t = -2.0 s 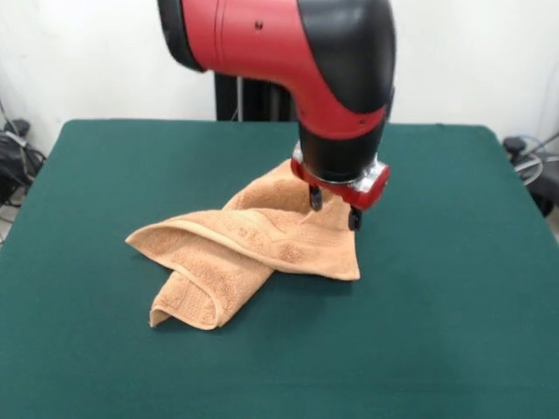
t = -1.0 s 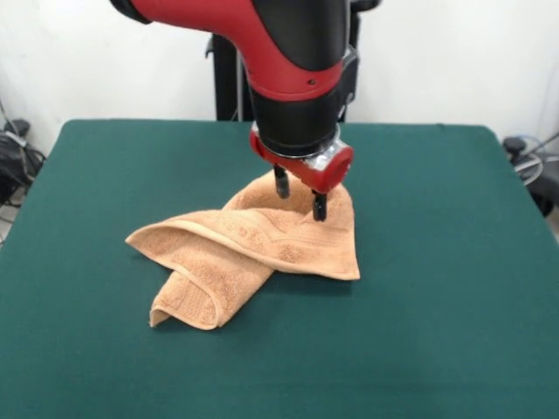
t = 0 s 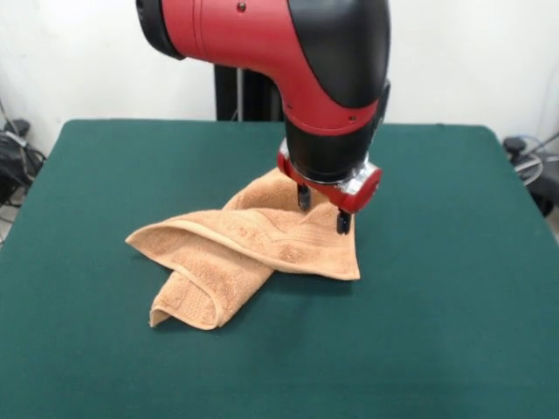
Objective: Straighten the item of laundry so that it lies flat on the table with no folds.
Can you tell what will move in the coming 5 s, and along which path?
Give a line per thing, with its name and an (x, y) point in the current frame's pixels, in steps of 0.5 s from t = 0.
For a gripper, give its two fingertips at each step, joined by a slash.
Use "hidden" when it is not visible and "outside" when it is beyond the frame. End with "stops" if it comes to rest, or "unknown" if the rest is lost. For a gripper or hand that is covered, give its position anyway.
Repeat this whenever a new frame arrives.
gripper: (339, 229)/(311, 213) (344, 218)/(314, 201) (335, 143)/(305, 125) (268, 158)/(247, 132) (234, 223)/(221, 192) (223, 250)/(212, 216) (227, 259)/(214, 224) (217, 284)/(205, 250) (210, 314)/(199, 281) (219, 315)/(207, 282) (212, 303)/(200, 268)

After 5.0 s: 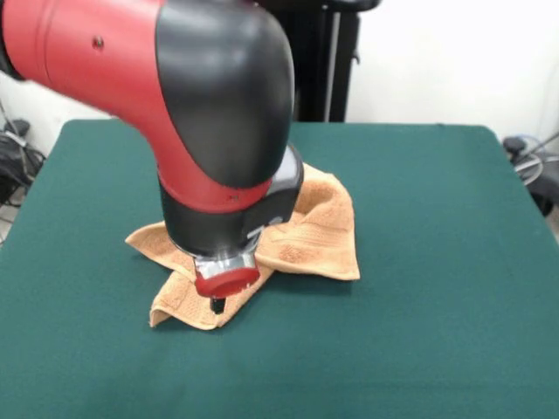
gripper: (212, 303)/(200, 269) (204, 297)/(192, 261) (241, 301)/(227, 265) (257, 292)/(245, 256) (256, 282)/(247, 246) (258, 282)/(248, 246) (265, 283)/(255, 247) (279, 285)/(270, 249) (286, 288)/(279, 252) (287, 289)/(280, 253) (302, 290)/(294, 254)

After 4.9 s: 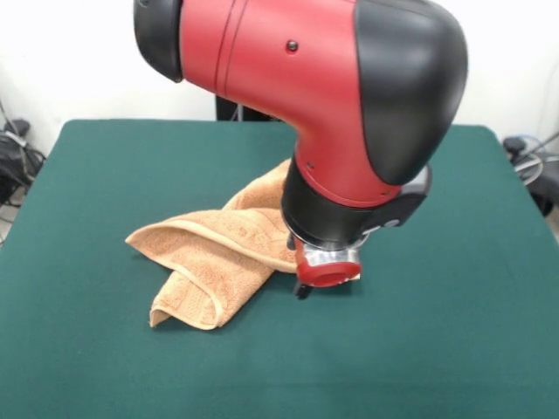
gripper: (296, 289)/(288, 254) (325, 291)/(316, 255) (329, 290)/(320, 255) (326, 290)/(317, 255) (324, 292)/(316, 256) (323, 293)/(315, 258) (318, 285)/(311, 250) (314, 276)/(308, 242) (310, 272)/(305, 238) (308, 279)/(303, 246) (304, 292)/(299, 260)

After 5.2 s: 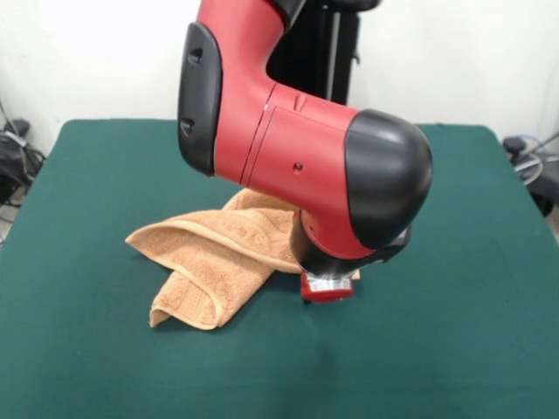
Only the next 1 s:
gripper: (303, 295)/(298, 263) (298, 284)/(298, 284) (290, 280)/(290, 280)

